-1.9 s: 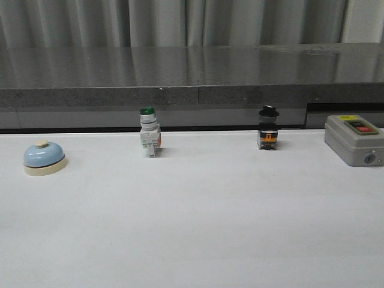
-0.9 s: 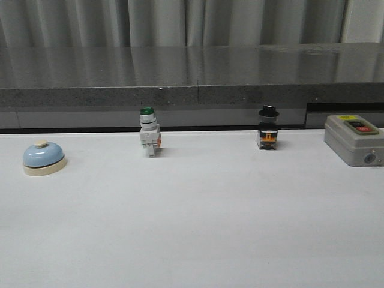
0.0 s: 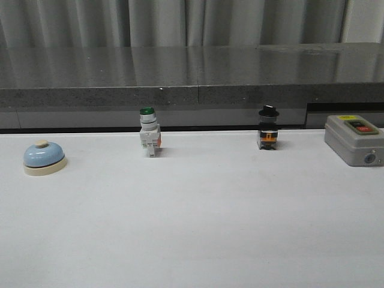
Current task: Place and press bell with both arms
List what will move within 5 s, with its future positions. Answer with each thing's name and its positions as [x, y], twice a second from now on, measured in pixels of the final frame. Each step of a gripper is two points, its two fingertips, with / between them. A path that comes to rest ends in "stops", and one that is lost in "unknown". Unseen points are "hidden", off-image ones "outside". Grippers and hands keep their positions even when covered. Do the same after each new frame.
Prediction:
blue bell with cream base: [44, 158] [44, 158] [44, 158] [44, 158] [44, 151] [43, 143] [112, 86] [189, 117] [202, 168] [205, 176] [207, 182]
robot's left gripper: outside outside outside/[40, 106] [16, 151]/[58, 149] [23, 159]/[56, 158] [31, 145]/[57, 144] [96, 78]/[120, 78] [181, 112]/[207, 117] [191, 163]/[217, 172] [192, 162]/[224, 173] [182, 106]/[192, 107]

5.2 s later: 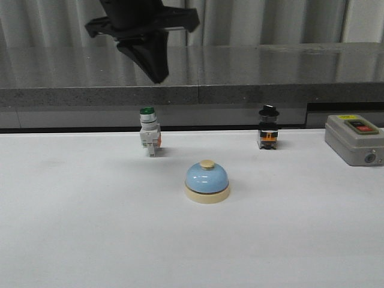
robot's left gripper: [157, 78]/[157, 78] [49, 29]/[49, 28] outside outside outside outside outside outside outside outside outside

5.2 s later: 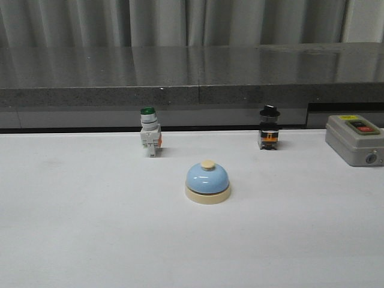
robot's right gripper: outside outside outside [358, 91]/[358, 91] [250, 129]/[250, 129] [214, 146]/[214, 146] [209, 165]/[209, 165] [251, 105]/[251, 105] [352, 74]/[352, 74] outside outside

